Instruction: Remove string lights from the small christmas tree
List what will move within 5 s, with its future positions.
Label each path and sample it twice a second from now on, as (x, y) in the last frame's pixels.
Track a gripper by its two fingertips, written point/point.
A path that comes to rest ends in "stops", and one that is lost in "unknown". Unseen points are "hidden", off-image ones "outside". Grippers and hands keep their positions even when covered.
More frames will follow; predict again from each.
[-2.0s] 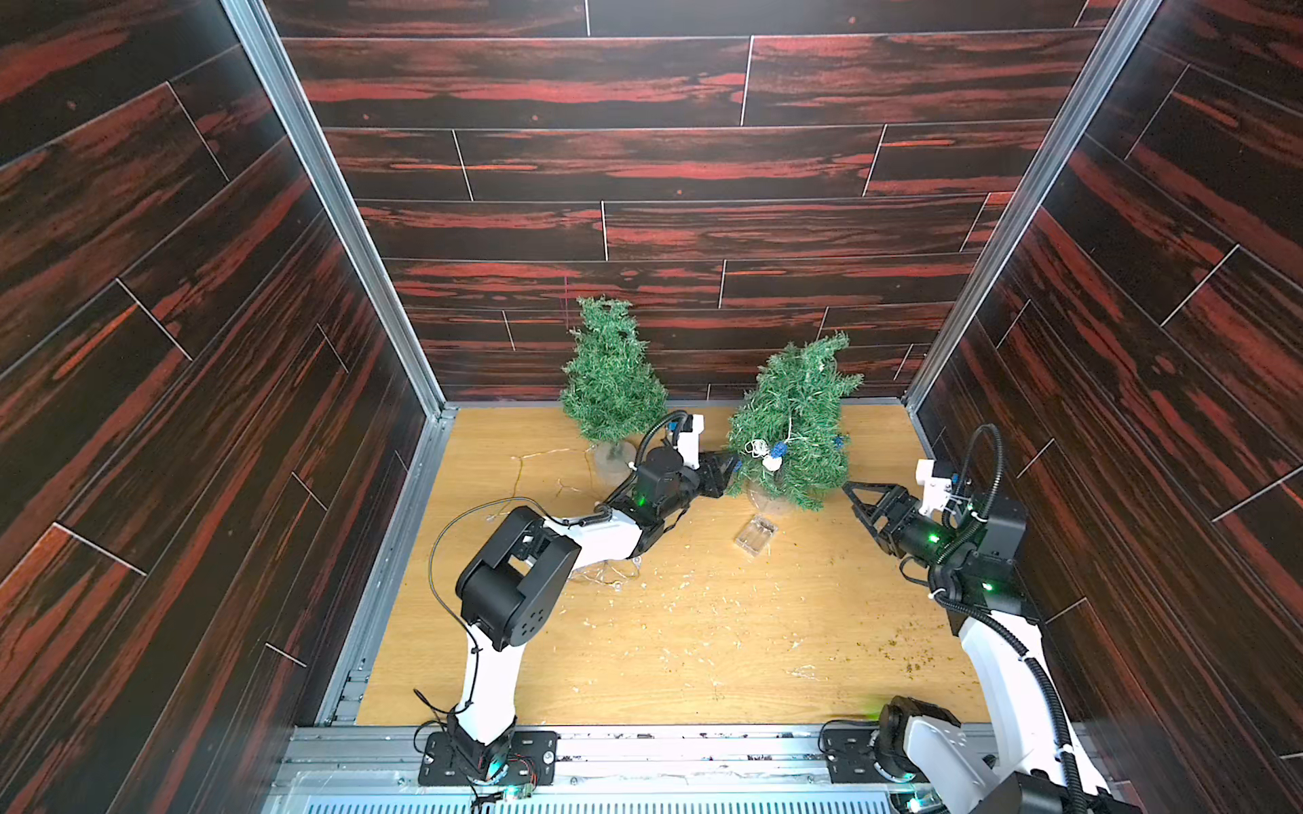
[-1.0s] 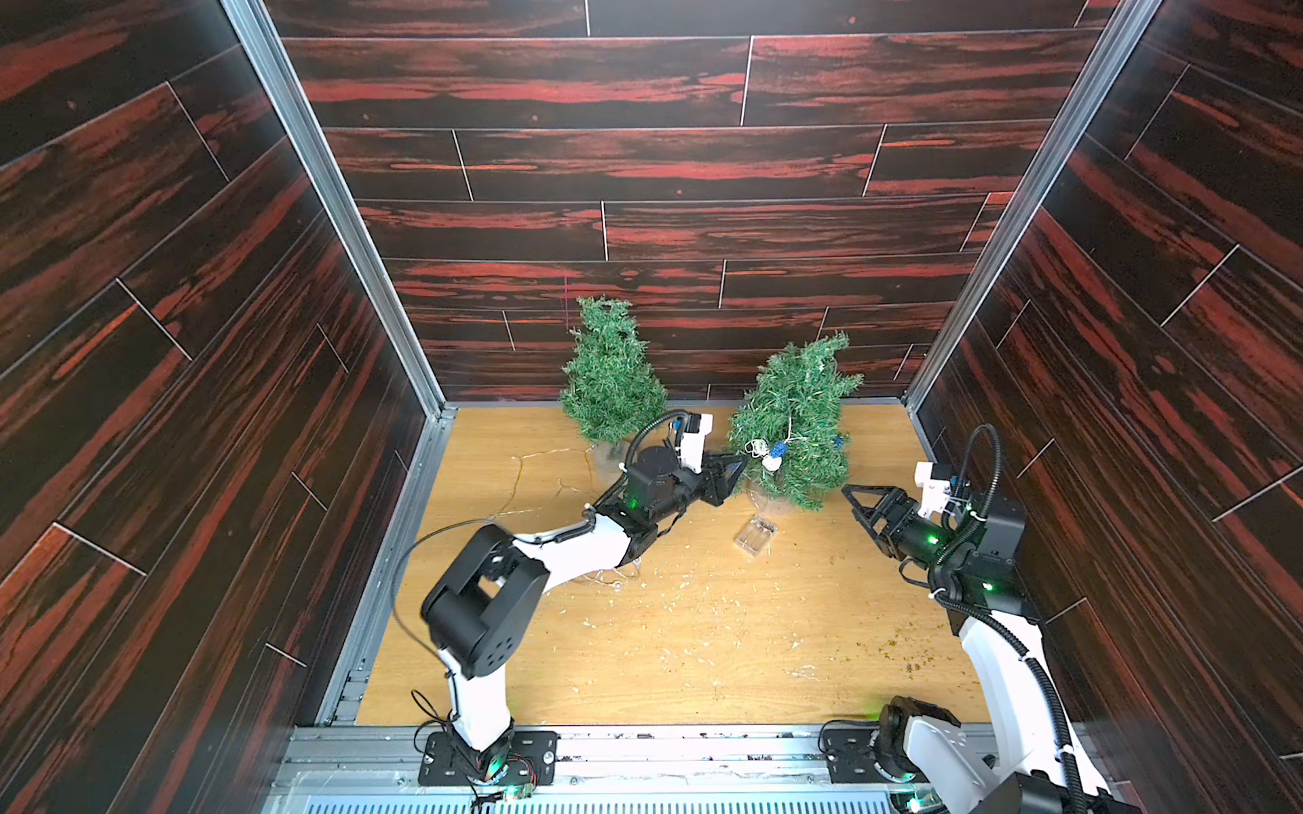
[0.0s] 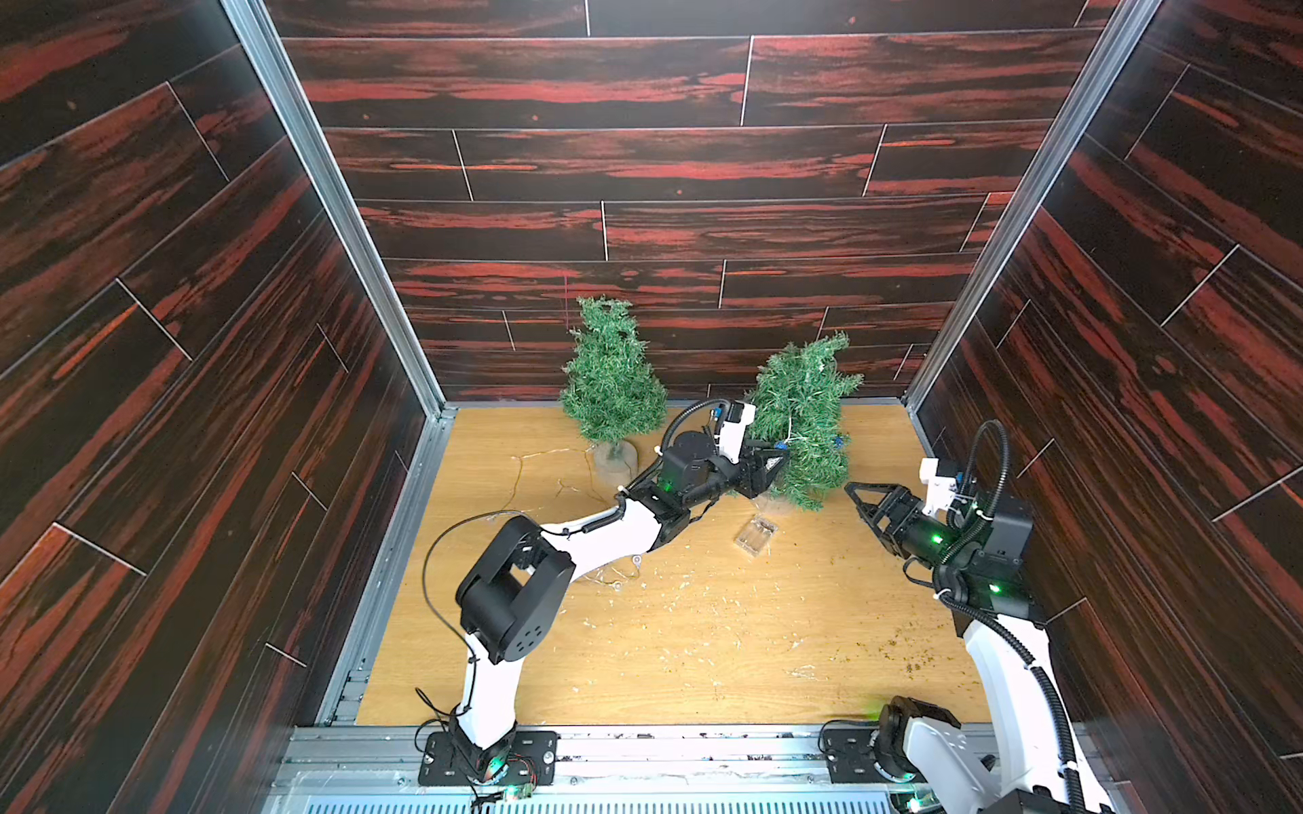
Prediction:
robot's left gripper: (772, 445)/(790, 453) (778, 447)/(785, 451) (787, 440)/(792, 443) (802, 411)/(807, 414) (805, 397)/(810, 400) (797, 417)/(802, 420) (777, 409)/(792, 418) (740, 402)/(757, 410) (752, 385)/(768, 393) (771, 368)/(786, 376) (777, 374)/(789, 380)
robot's right gripper: (847, 486)/(859, 505) (848, 485)/(859, 505) (848, 484)/(859, 504) (847, 482)/(858, 502) (846, 483)/(856, 504) (845, 482)/(855, 503) (836, 475)/(845, 497) (850, 441)/(862, 463) (865, 396)/(881, 413) (827, 371)/(841, 382) (854, 368)/(872, 382)

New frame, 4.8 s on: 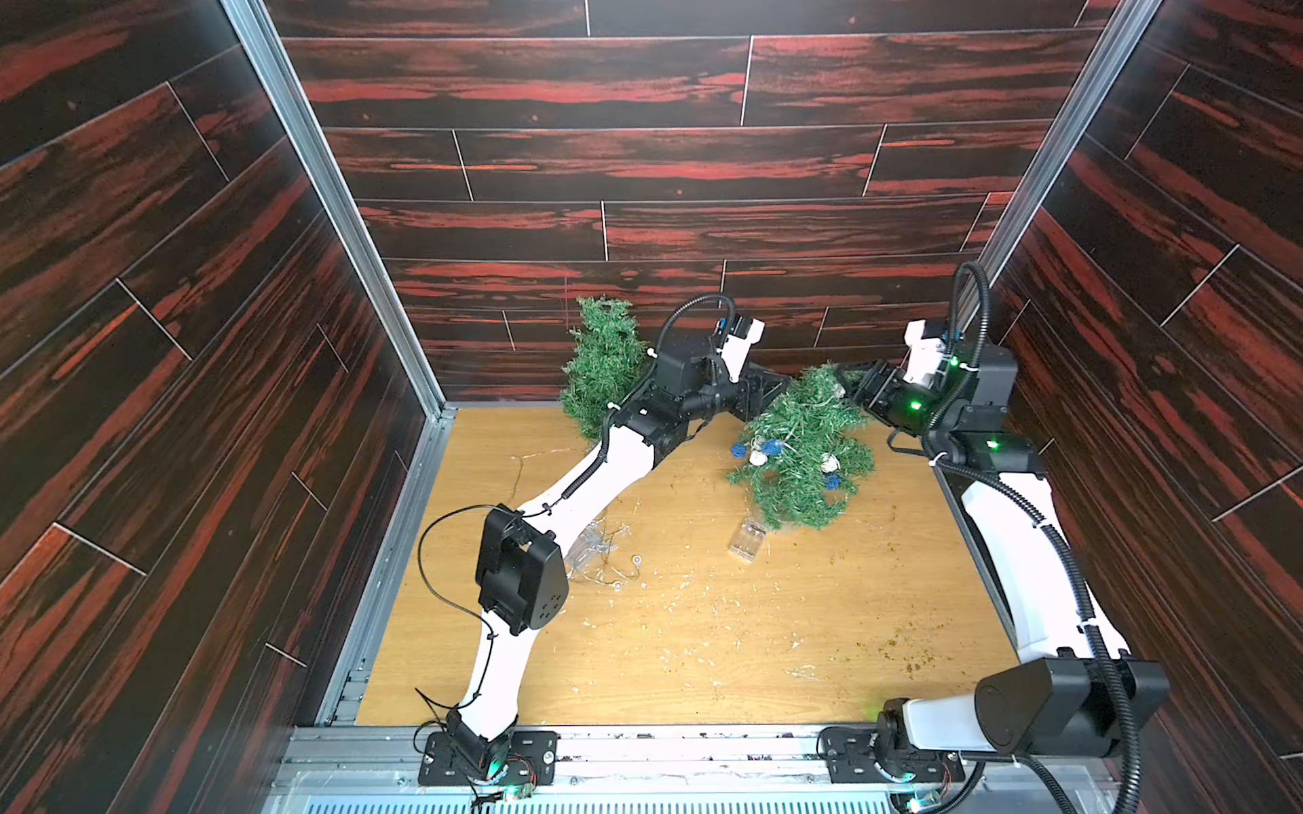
robot's right gripper: (838, 369)/(855, 382) (900, 365)/(913, 381) (869, 378)/(871, 386) (873, 384)/(875, 394) (845, 379)/(848, 389) (850, 387)/(855, 399) (879, 385)/(893, 400) (832, 381)/(841, 389) (828, 384)/(840, 392) (832, 386)/(832, 386) (836, 362)/(836, 362)

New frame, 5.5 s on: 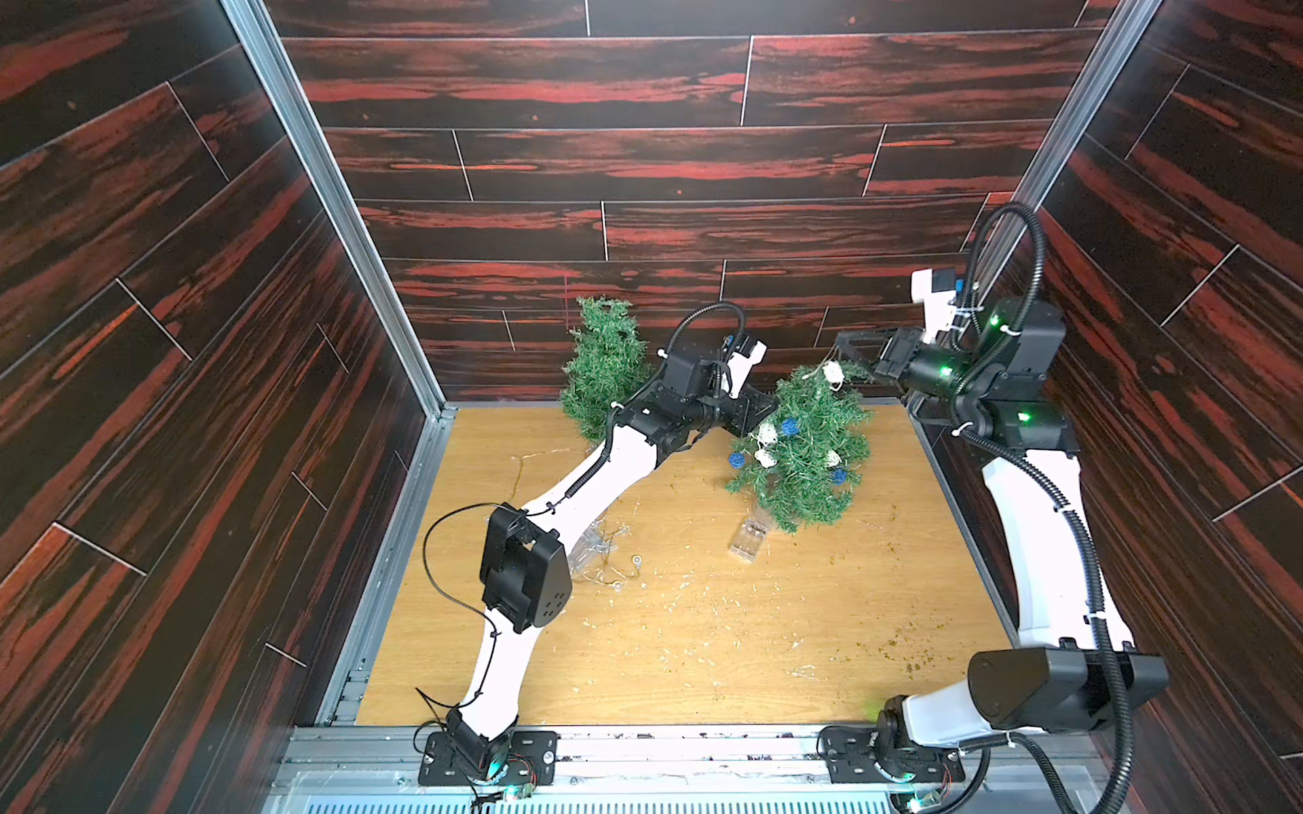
robot's left gripper: (769, 398)/(779, 403) (767, 403)/(778, 409) (773, 409)/(783, 415) (770, 410)/(785, 420) (753, 369)/(775, 386) (790, 363)/(807, 377) (785, 382)/(787, 383) (773, 366)/(774, 366) (818, 327)/(818, 327) (822, 345)/(822, 345) (832, 354)/(833, 354)
robot's right gripper: (838, 337)/(838, 337) (858, 298)/(858, 298) (855, 303)/(855, 303) (834, 342)/(834, 342) (839, 344)/(839, 344) (838, 343)/(838, 343) (852, 353)/(852, 353) (855, 357)/(855, 357) (855, 371)/(863, 378) (853, 385)/(867, 392) (848, 362)/(858, 368)

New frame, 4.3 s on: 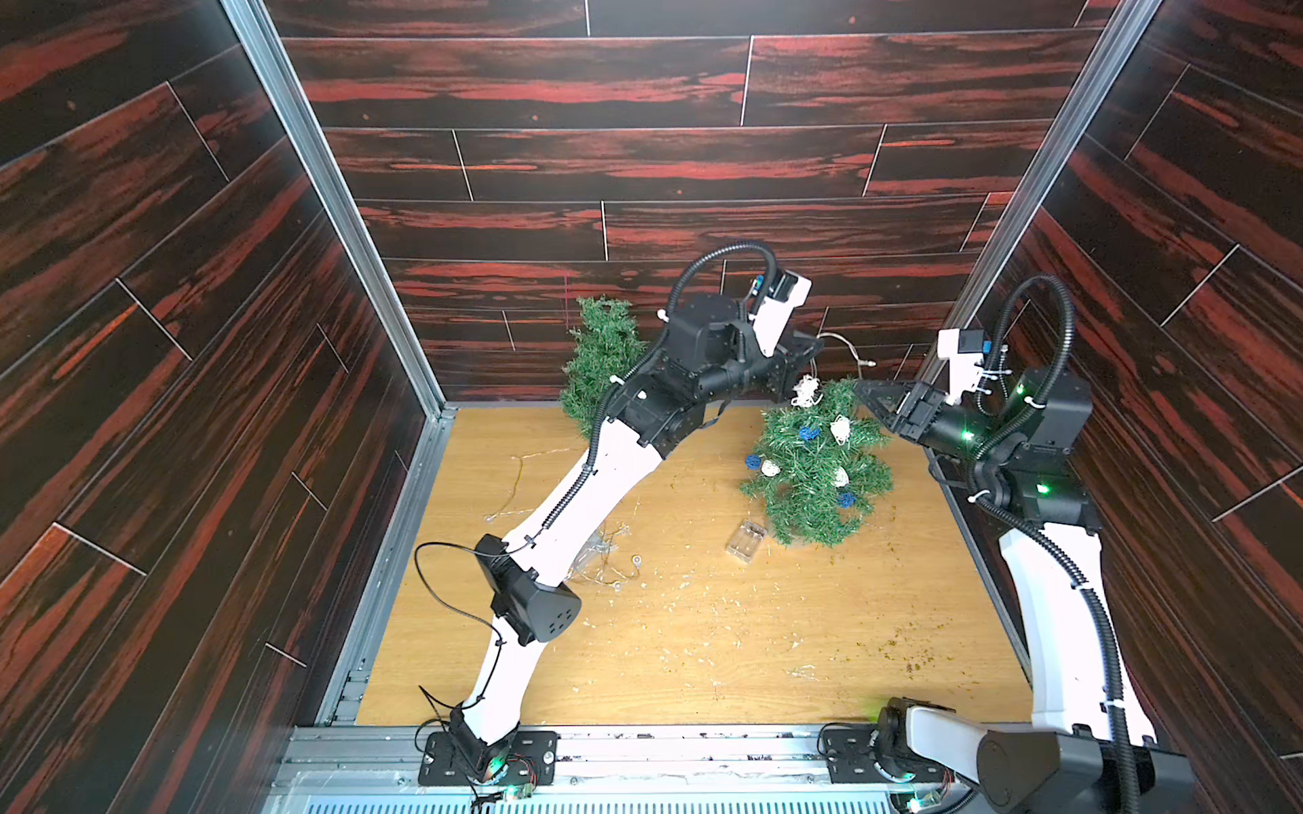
blue and white ball string lights: (796, 458) (797, 459) (799, 460) (801, 464) (804, 471) (812, 476) (821, 473) (822, 457) (806, 434) (787, 434) (786, 446)
robot's left gripper: (822, 341)/(822, 341) (826, 348)/(827, 349) (839, 358)/(839, 359) (856, 379)/(856, 379) (826, 411)/(839, 422) (789, 401)/(803, 410) (792, 399)/(806, 408) (793, 405)/(805, 412) (790, 433)/(801, 439) (782, 429)/(793, 436) (771, 436)/(782, 443)
robot's right gripper: (855, 385)/(866, 393) (845, 372)/(857, 378) (848, 354)/(853, 364) (852, 348)/(853, 353) (877, 388)/(877, 388) (908, 399)/(908, 399) (927, 399)/(927, 399) (936, 363)/(936, 363) (862, 282)/(862, 282) (790, 290)/(790, 290) (800, 345)/(800, 345)

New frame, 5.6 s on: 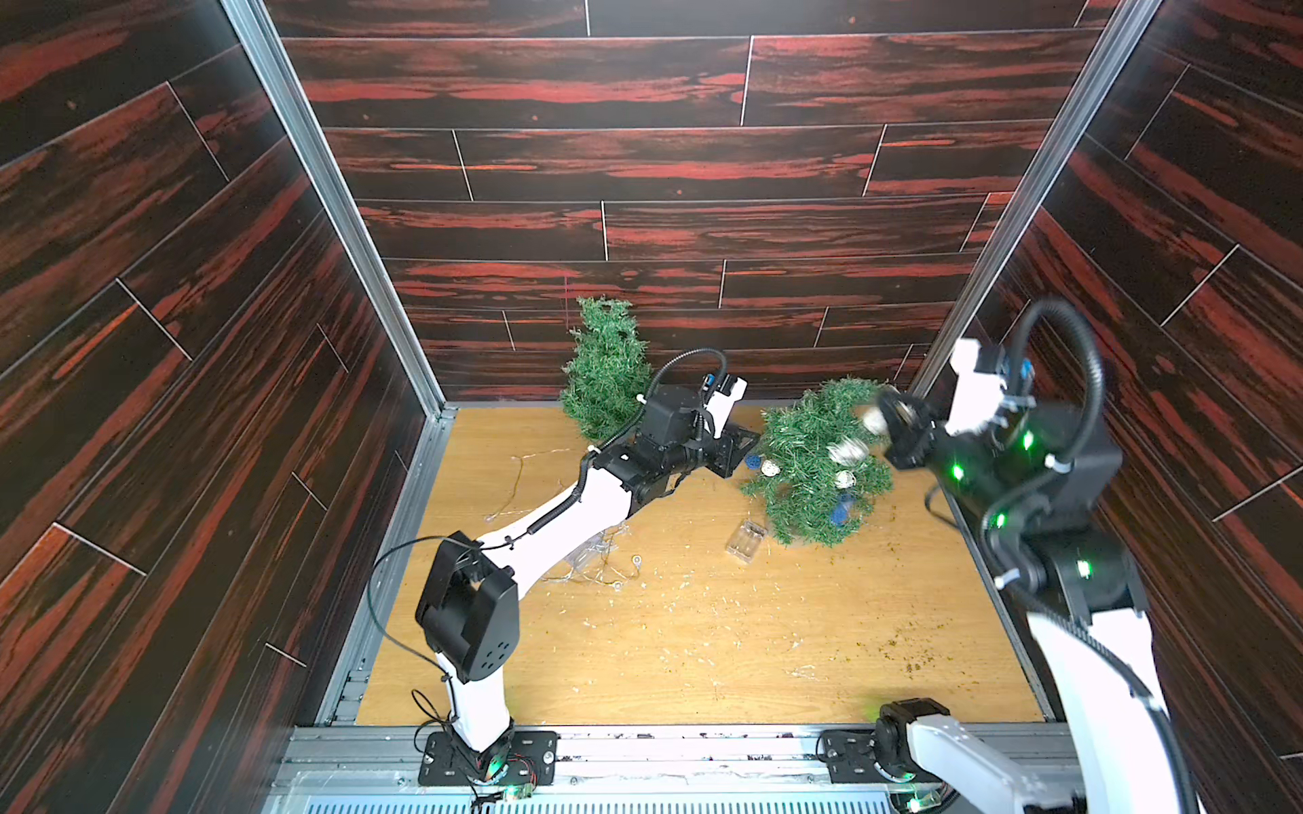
blue and white ball string lights: (810, 482) (822, 515) (817, 527) (808, 529) stops
robot's right gripper: (881, 395)/(881, 395) (925, 492)/(925, 492) (914, 548)/(914, 548) (867, 540)/(876, 564) (858, 519)/(864, 541) (851, 496)/(856, 516) (843, 485)/(847, 502) (847, 503)/(847, 503) (866, 507)/(866, 507) (853, 503)/(858, 515) (845, 503)/(849, 517)

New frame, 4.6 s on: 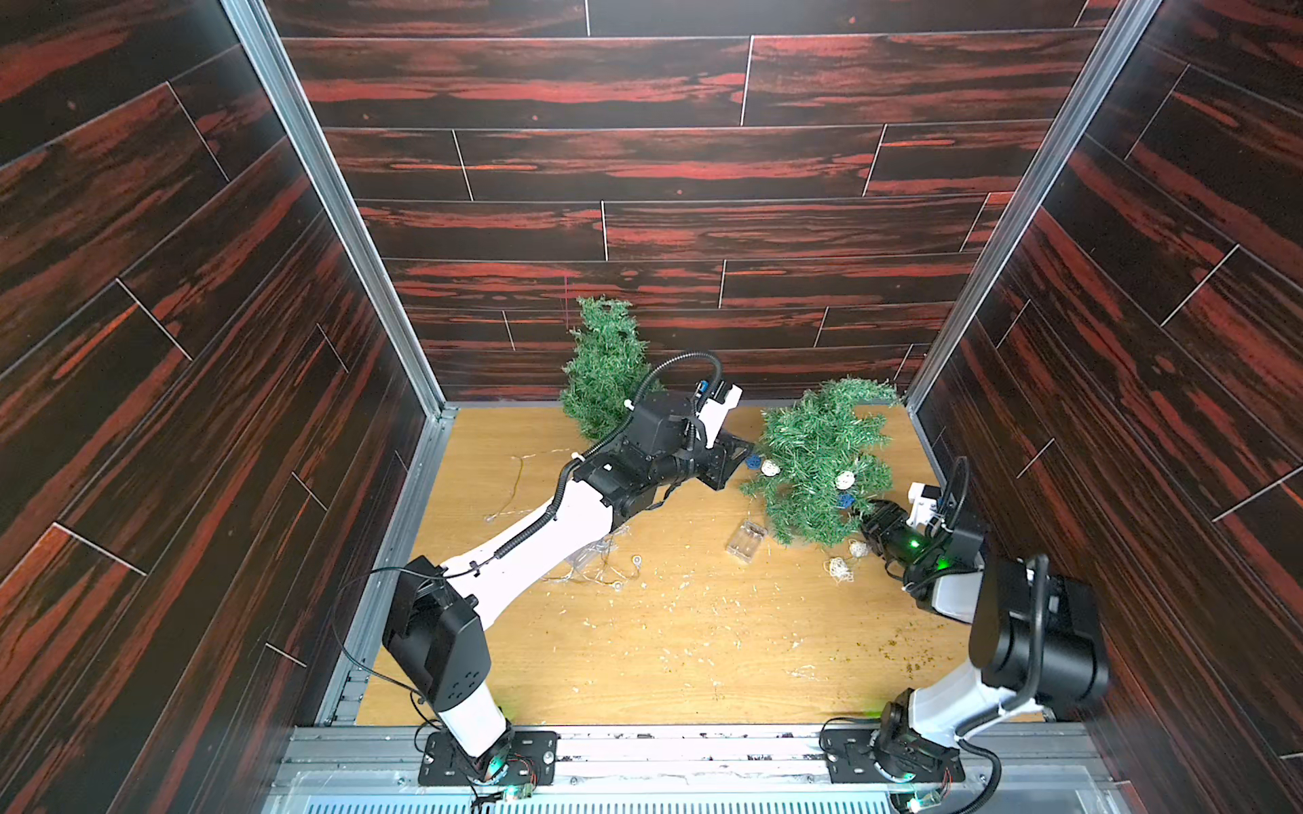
blue and white ball string lights: (804, 521) (804, 523) (804, 523) (800, 517) (803, 523) (814, 519) (828, 503) (835, 480) (829, 455) (820, 412) (795, 383)
robot's left gripper: (743, 440)/(754, 446) (743, 439)/(754, 446) (744, 439)/(754, 445) (744, 439)/(754, 445) (744, 438)/(754, 444) (744, 438)/(754, 444) (744, 438)/(754, 444) (738, 440)/(748, 447) (734, 437)/(744, 444) (723, 448)/(733, 454) (711, 446)/(726, 455)
robot's right gripper: (850, 498)/(854, 512) (845, 507)/(849, 520) (833, 493)/(839, 504) (831, 482)/(836, 488) (841, 504)/(841, 504) (872, 487)/(872, 487) (901, 463)/(901, 463) (930, 408)/(930, 408) (911, 361)/(911, 361) (907, 273)/(907, 273) (826, 228)/(826, 228)

